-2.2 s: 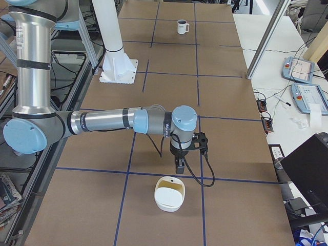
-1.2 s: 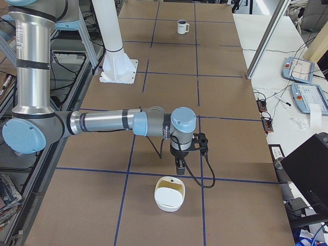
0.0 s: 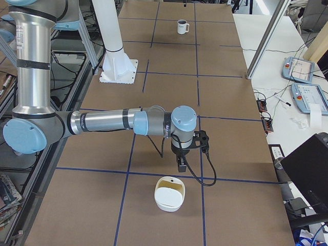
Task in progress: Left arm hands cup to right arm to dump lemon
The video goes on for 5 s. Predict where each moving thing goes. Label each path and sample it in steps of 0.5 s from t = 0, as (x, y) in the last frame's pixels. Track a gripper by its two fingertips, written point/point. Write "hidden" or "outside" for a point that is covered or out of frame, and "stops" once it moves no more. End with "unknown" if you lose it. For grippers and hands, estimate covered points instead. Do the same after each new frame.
white mug: (182, 27) (182, 27) (182, 27) (182, 27) (184, 26) (186, 24) (188, 24) (190, 25) (192, 27) (192, 30) (190, 33)
robot's left gripper: (187, 3)/(185, 7) (185, 11)/(184, 15) (183, 16)/(181, 20) (182, 18)/(182, 22) (183, 21)/(183, 22) (184, 19)/(184, 19) (190, 15)/(190, 15) (193, 14)/(194, 14) (191, 19)/(192, 19) (188, 24)/(188, 24) (186, 27)/(186, 27)
robot's right gripper: (178, 151)/(180, 169) (178, 151)/(180, 169) (178, 151)/(180, 169) (177, 151)/(180, 169) (177, 151)/(179, 169) (177, 151)/(180, 169) (183, 143)/(188, 161) (191, 121)/(201, 134) (195, 95)/(206, 105) (196, 71)/(206, 79) (185, 53)/(196, 59)

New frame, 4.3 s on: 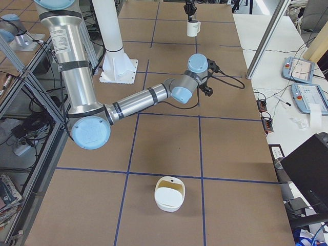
white mug: (193, 28) (191, 31) (189, 34) (187, 37) stops
robot's left gripper: (189, 22)/(190, 22) (187, 25)/(187, 25) (185, 29)/(185, 29) (183, 31)/(183, 31) stops
robot's right gripper: (195, 83)/(206, 92) (191, 62)/(202, 69) (179, 45)/(190, 50) (170, 36)/(179, 41) (170, 38)/(179, 43) (174, 39)/(183, 44) (180, 40)/(188, 44) stops

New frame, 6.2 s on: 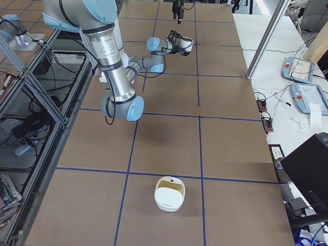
white mug: (186, 45) (188, 64) (191, 82) (187, 106) (179, 134) (177, 142) (174, 148) (173, 151) stops
lemon slice: hidden hidden hidden hidden (176, 139) (174, 143) (172, 147) (171, 149) hidden hidden hidden
robot's left gripper: (175, 20)/(179, 25) (175, 12)/(174, 19) (174, 11)/(172, 18) (175, 14)/(174, 21) (176, 19)/(175, 25) (175, 21)/(175, 27) stops
robot's right gripper: (182, 48)/(189, 53) (191, 61)/(197, 69) (188, 81)/(194, 89) (184, 109)/(191, 121) (173, 133)/(178, 148) (163, 142)/(164, 159) (168, 140)/(167, 157) (173, 140)/(171, 154) (172, 142)/(170, 153) (176, 141)/(173, 147) (177, 144)/(173, 146)

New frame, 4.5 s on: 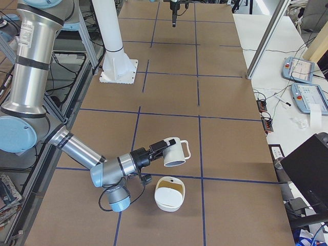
white mug: (174, 152) (174, 153) (174, 153) (174, 154) (175, 154) (175, 153) (175, 153) (172, 154) (170, 155) (169, 162) (168, 167)
robot's right gripper: (176, 142)/(173, 147) (177, 145)/(173, 146) (178, 146)/(173, 145) (178, 147)/(174, 144) (179, 147)/(174, 144) (179, 147)/(174, 144) (178, 144)/(174, 145) (175, 142)/(172, 148) (170, 143)/(170, 155) (170, 149)/(170, 164) (168, 158)/(170, 176)

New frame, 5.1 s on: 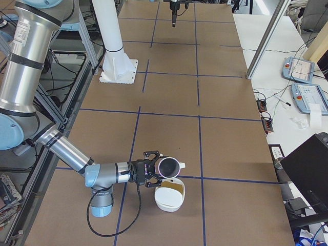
white mug: (168, 168) (182, 149) (196, 130) (205, 111) (201, 90) (195, 72) (187, 62) (179, 52) (178, 48) stops
robot's left gripper: (174, 22)/(174, 27) (174, 22)/(174, 27) (174, 22)/(173, 28) (173, 24)/(171, 30) (173, 25)/(171, 31) (174, 28)/(174, 34) (177, 31)/(179, 35) (177, 32)/(182, 37) (177, 35)/(183, 39) (177, 36)/(182, 41) (174, 37)/(179, 42)
robot's right gripper: (168, 158)/(170, 176) (178, 144)/(182, 161) (192, 128)/(198, 142) (203, 109)/(210, 121) (203, 89)/(209, 98) (188, 72)/(195, 79) (179, 56)/(184, 62) (174, 53)/(179, 59) (175, 52)/(179, 57) stops

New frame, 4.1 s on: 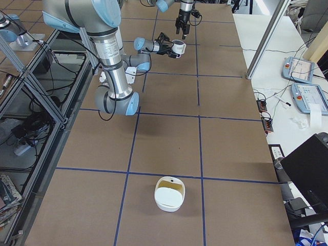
robot's left gripper: (177, 35)/(183, 40) (176, 36)/(181, 41) (174, 38)/(178, 43) (174, 40)/(177, 44) (174, 42)/(176, 43) stops

